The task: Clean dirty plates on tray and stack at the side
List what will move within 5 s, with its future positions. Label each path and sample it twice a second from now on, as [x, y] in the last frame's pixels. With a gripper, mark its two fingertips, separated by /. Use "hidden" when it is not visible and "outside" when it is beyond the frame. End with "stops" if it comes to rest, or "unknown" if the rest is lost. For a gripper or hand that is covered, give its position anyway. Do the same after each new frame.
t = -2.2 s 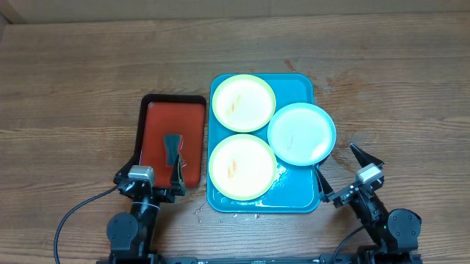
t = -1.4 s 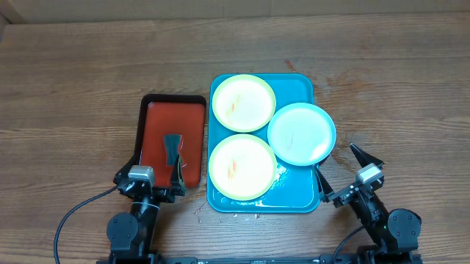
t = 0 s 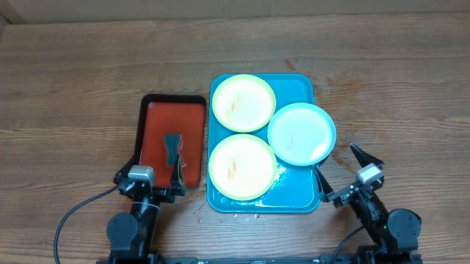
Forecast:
robot's left gripper: [139, 153]/[177, 156] [145, 151]/[182, 157] [149, 151]/[187, 161] [147, 141]/[185, 142] [156, 143]/[192, 141] [155, 147]/[191, 145] [152, 147]/[183, 142] [154, 147]/[176, 140] [175, 157]/[175, 157] [165, 148]/[181, 142] [175, 149]/[177, 148]
robot's right gripper: [314, 166]/[349, 146] [314, 166]/[349, 146] [307, 175]/[339, 149] [323, 157]/[358, 140] [305, 134]/[333, 128] [276, 179]/[291, 177] [277, 167]/[280, 167] [281, 164]/[283, 164] stops

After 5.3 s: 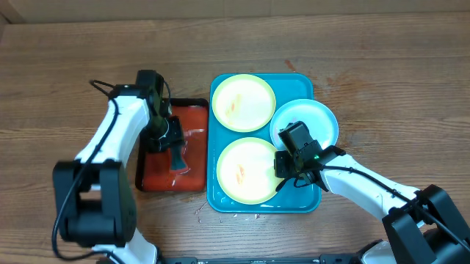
dark sponge: [178, 156] [178, 156] [175, 150] [174, 155] [175, 157] [174, 159] [184, 139] [247, 161] [231, 163] [258, 154] [251, 163]
robot's left gripper: [166, 150]/[182, 145] [180, 161]/[180, 161] [174, 150]/[174, 150] [174, 157]/[174, 157] [167, 164]/[179, 161] [174, 165]/[174, 165] [187, 136]/[187, 136] [247, 160]/[247, 160] [224, 161]/[225, 161] [260, 148]/[261, 148] [265, 172]/[265, 172]

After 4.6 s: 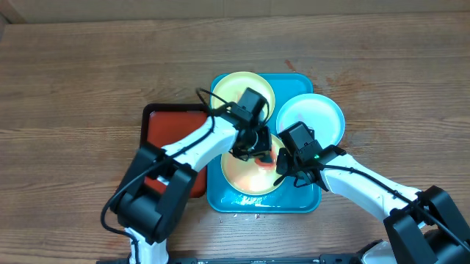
yellow plate: [254, 162] [255, 162] [255, 161] [256, 159] [256, 158] [256, 158] [256, 158] [256, 158] [238, 142] [193, 121] [185, 119]
dark sponge: [264, 153] [248, 166] [252, 167] [270, 162] [250, 167] [236, 154] [182, 143] [182, 160] [181, 157] [181, 157] hidden
robot's left gripper: [266, 153]/[267, 153] [259, 175]/[259, 175] [227, 160]/[227, 160] [273, 154]/[274, 154] [247, 172]/[247, 172] [232, 152]/[233, 152] [177, 141]/[177, 141] [170, 163]/[188, 158] [127, 140]/[164, 124] [112, 148]/[152, 128] [114, 156]/[154, 135]
robot's right gripper: [288, 164]/[288, 164] [288, 164]/[288, 164] [288, 164]/[288, 164] [289, 163]/[289, 163] [290, 164]/[290, 164] [290, 164]/[290, 164] [290, 164]/[290, 164] [291, 165]/[291, 165] [270, 128]/[271, 128] [230, 115]/[230, 115] [223, 119]/[223, 119]

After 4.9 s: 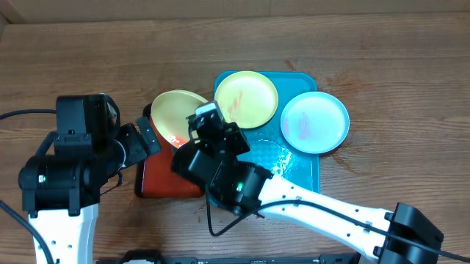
yellow plate: [185, 120] [186, 111] [184, 111] [173, 123] [173, 122] [176, 117] [180, 109] [183, 107] [206, 99] [319, 67] [405, 122]
robot's left gripper: [113, 154]/[153, 134] [117, 154]/[156, 134] [119, 162]/[159, 143] [104, 179]/[147, 159] stops
robot's right gripper: [223, 118]/[223, 118] [223, 112]/[223, 112] [221, 111]/[221, 111] [207, 126]/[207, 126] [210, 121]/[210, 121] [211, 119]/[211, 119] [216, 111]/[216, 111] [218, 110]/[219, 110] [244, 99]/[244, 99] [364, 91]/[364, 91] [430, 160]/[430, 160]

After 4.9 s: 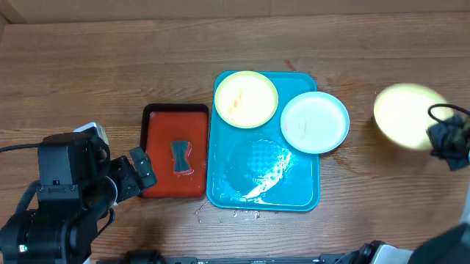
yellow plate: [413, 117] [374, 146] [368, 148] [363, 149] stops
light blue plate: [314, 122] [314, 122] [313, 122] [312, 123] [306, 127] [298, 133] [280, 148] [269, 158] stops
robot's left gripper: [105, 179]/[148, 159] [105, 179]/[148, 159] [105, 179]/[148, 159] [105, 179]/[148, 159] [105, 179]/[148, 159] [105, 179]/[148, 159] [104, 174]/[147, 154] [134, 168]/[162, 157] [176, 166]/[187, 163] [181, 172]/[184, 172] [170, 150]/[184, 146]
robot's right gripper: [436, 148]/[436, 148] [392, 173]/[392, 173] [370, 133]/[386, 146] [337, 124]/[353, 130] [346, 134]/[346, 134] [319, 148]/[320, 148] [299, 155]/[308, 156] [303, 140]/[314, 141] [303, 143]/[315, 144] stops

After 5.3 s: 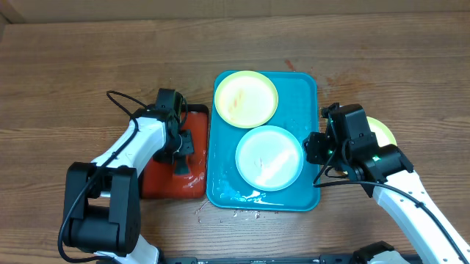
dark sponge: [181, 160] [180, 162] [178, 161] [172, 146] [169, 139] [181, 126] [238, 139] [253, 148] [255, 156] [254, 160] [247, 148]
robot's left gripper: [180, 156]/[180, 156] [168, 150]/[185, 146] [179, 169]/[179, 169] [171, 138]/[171, 138] [169, 137]/[169, 137] [175, 121]/[175, 121] [248, 132]/[248, 132] [251, 151]/[251, 151] [278, 154]/[279, 154] [241, 164]/[241, 164] [259, 138]/[259, 138]
robot's right gripper: [304, 145]/[315, 146] [304, 146]/[315, 147] [304, 145]/[315, 146] [312, 141]/[323, 143] [297, 146]/[311, 148] [299, 157]/[300, 157] stops

